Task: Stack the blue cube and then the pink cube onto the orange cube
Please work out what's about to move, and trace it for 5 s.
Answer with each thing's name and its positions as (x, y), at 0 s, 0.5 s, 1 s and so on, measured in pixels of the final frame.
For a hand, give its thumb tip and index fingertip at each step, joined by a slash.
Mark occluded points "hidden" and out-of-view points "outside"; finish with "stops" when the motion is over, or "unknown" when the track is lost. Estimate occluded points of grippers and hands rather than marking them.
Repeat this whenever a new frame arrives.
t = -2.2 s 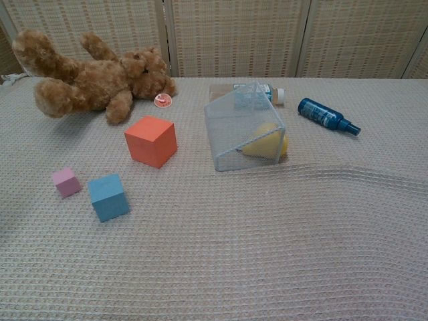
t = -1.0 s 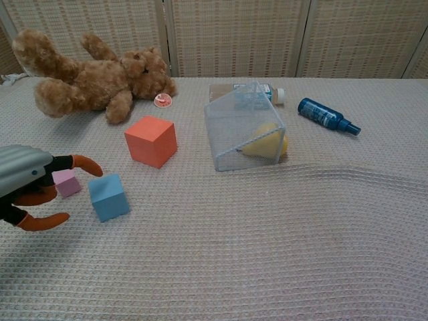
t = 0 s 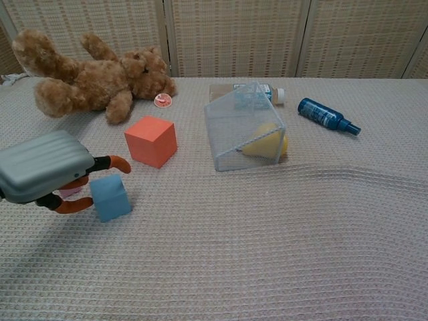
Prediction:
blue cube: (110, 197) (110, 199) (112, 193) (111, 161) (125, 135) (142, 116) (148, 113) (156, 114) (154, 116) stops
robot hand with orange fingertips: (92, 201)/(129, 172) (93, 206)/(125, 183) (96, 201)/(125, 178) (96, 169)/(123, 143) (114, 142)/(137, 116) (134, 121)/(152, 98) (143, 119)/(158, 95) (151, 120)/(165, 97) (150, 122)/(163, 99) (148, 123)/(160, 101) (146, 123)/(159, 100)

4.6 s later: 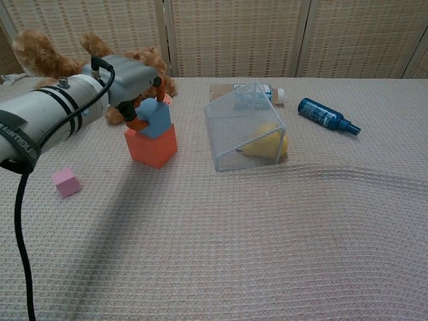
pink cube: (67, 183) (67, 183) (67, 183) (67, 183) (67, 183) (67, 183) (67, 183) (67, 183) (67, 183) (68, 183) (72, 171)
robot hand with orange fingertips: (148, 123)/(160, 101) (146, 122)/(158, 100) (145, 124)/(158, 102) (148, 123)/(167, 92) (150, 127)/(171, 94) (130, 132)/(155, 96) (68, 173)/(97, 141) (46, 194)/(77, 165) (51, 195)/(79, 170) (60, 193)/(79, 176) (67, 181)/(81, 163)

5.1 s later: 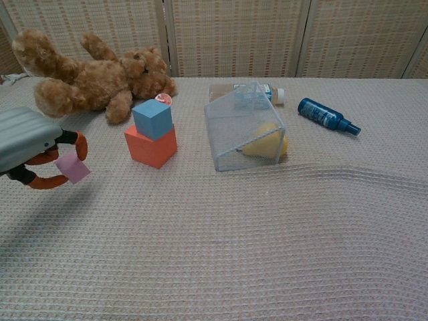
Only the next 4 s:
pink cube: (72, 168) (83, 102) (129, 93) (144, 95) (152, 97) stops
robot hand with orange fingertips: (68, 178)/(82, 160) (78, 114)/(93, 94) (125, 103)/(138, 85) (141, 104)/(153, 86) (149, 106)/(161, 89) (147, 108)/(161, 91) (146, 108)/(165, 90) (144, 110)/(168, 86) (35, 135)/(64, 90)

